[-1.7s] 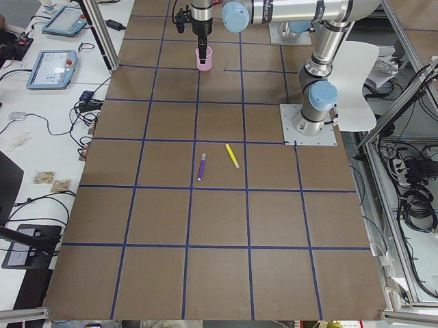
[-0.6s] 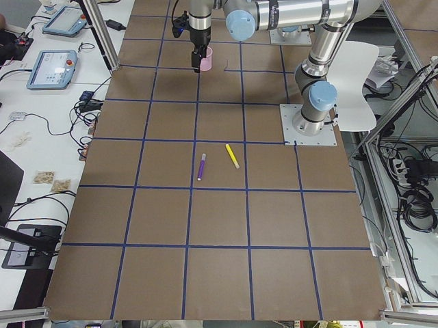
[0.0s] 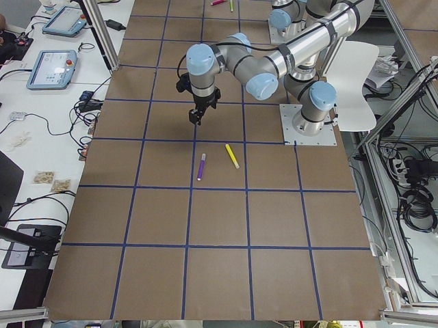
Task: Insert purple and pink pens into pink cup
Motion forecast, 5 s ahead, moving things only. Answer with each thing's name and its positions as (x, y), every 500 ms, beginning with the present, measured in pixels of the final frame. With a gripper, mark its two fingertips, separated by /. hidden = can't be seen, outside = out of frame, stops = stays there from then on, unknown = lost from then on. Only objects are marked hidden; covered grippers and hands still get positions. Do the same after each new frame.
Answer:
purple pen: (201, 167) hidden hidden hidden hidden hidden hidden hidden hidden (196, 98) (198, 87)
pink pen: (219, 2) (219, 2) (219, 2) (219, 2) hidden (192, 1) (194, 14) (196, 28) (198, 38) (200, 47) (201, 51)
left gripper: (193, 124)/(199, 125) (193, 137)/(203, 139) (194, 151)/(206, 152) (194, 163)/(209, 164) (195, 166)/(208, 167) (199, 167)/(204, 167) (198, 163)/(203, 165) (197, 160)/(202, 163) (196, 138)/(199, 138) (195, 110)/(197, 106) (198, 92)/(198, 87)
right gripper: outside outside outside (219, 3)/(216, 0) outside (192, 1)/(193, 0) (193, 14)/(194, 12) (193, 26)/(195, 24) (195, 34)/(197, 32) (196, 41)/(198, 38) outside

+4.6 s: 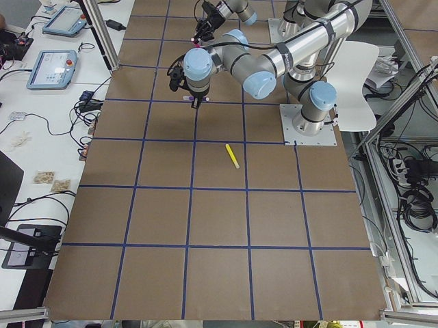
purple pen: (196, 98) (198, 84) (201, 69) (204, 54) hidden hidden hidden hidden hidden hidden (205, 59)
pink pen: (200, 49) (201, 52) (202, 55) (203, 58) (203, 58) (203, 58) (203, 58) hidden hidden hidden (203, 58)
left gripper: (195, 104)/(196, 99) (198, 88)/(199, 84) (202, 73)/(201, 69) (205, 57)/(203, 54) (205, 55)/(203, 51) (204, 53)/(203, 49) (204, 53)/(203, 50) (204, 55)/(203, 51) (200, 53)/(200, 47) (197, 51)/(197, 43) (195, 51)/(195, 43)
right gripper: (196, 42)/(198, 40) outside outside outside outside outside (194, 12)/(195, 7) outside outside outside outside

